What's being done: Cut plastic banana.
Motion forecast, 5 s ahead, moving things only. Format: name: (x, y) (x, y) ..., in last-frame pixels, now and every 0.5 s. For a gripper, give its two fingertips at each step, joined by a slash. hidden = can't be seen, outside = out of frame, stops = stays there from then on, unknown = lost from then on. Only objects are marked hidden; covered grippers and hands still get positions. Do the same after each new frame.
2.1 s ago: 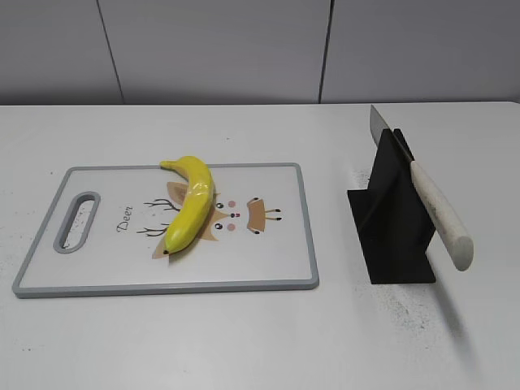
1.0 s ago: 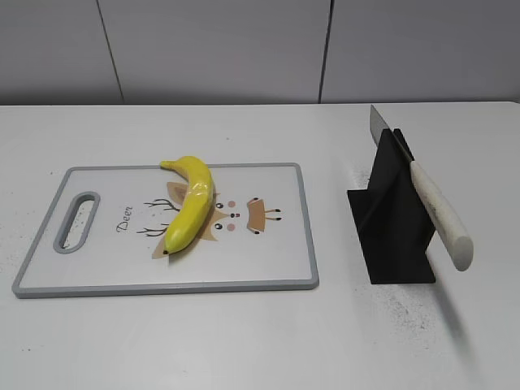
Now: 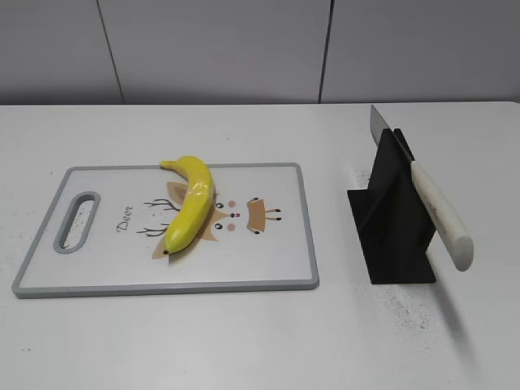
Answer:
knife with white handle: (421, 187) (421, 187) (421, 187) (421, 187) (421, 187) (423, 181) (429, 141) (423, 72) (377, 37) (282, 60) (227, 103)
robot's left gripper: outside outside outside outside outside outside outside outside outside outside (52, 22)/(62, 70)
robot's right gripper: outside outside/(477, 122) (496, 194)/outside (436, 228)/(488, 225) (420, 256)/(463, 253) (427, 252)/(443, 252) (442, 195)/(459, 195) (440, 102)/(457, 103) (416, 77)/(427, 71) (340, 89)/(343, 80) (305, 118)/(304, 109)

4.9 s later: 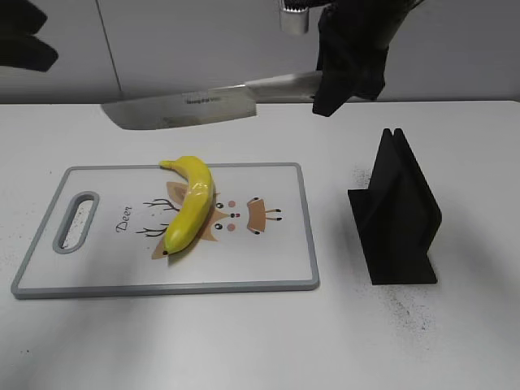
knife with white handle: (234, 101) (204, 112) (192, 117) (199, 137) (210, 174) (209, 136) (207, 112) (242, 84) (286, 57) (359, 79) (422, 110)
robot's left gripper: (35, 24)/(50, 74) (101, 82)/(99, 123) (111, 121)/(111, 128) (117, 131)/(117, 131) (154, 197)/(154, 198) (143, 143)/(143, 143) (134, 118)/(134, 125) (138, 87)/(150, 126) (29, 59)/(73, 88) outside outside
robot's right gripper: (316, 111)/(315, 102) (283, 128)/(281, 119) (274, 132)/(272, 123) (275, 133)/(274, 124) (289, 205)/(289, 198) (291, 155)/(290, 147) (291, 128)/(290, 119) (292, 116)/(292, 107) (333, 76)/(340, 68) (382, 117)/(396, 113) (442, 150)/(459, 149)

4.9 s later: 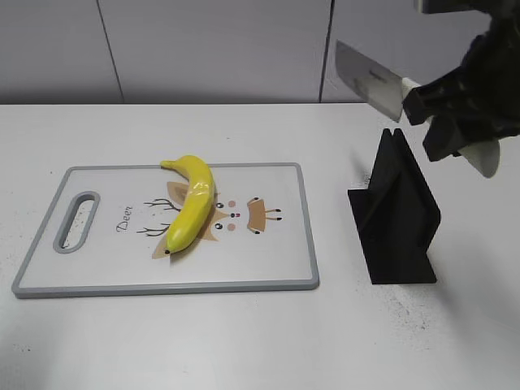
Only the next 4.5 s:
knife with white handle: (413, 107) (449, 121) (449, 140) (446, 161) (434, 185) (427, 202) stops
robot's right gripper: (428, 149)/(445, 147) (467, 171)/(486, 171) (466, 211)/(485, 211) (456, 211)/(474, 211) (444, 230)/(461, 231) (420, 229)/(489, 229) outside outside outside outside

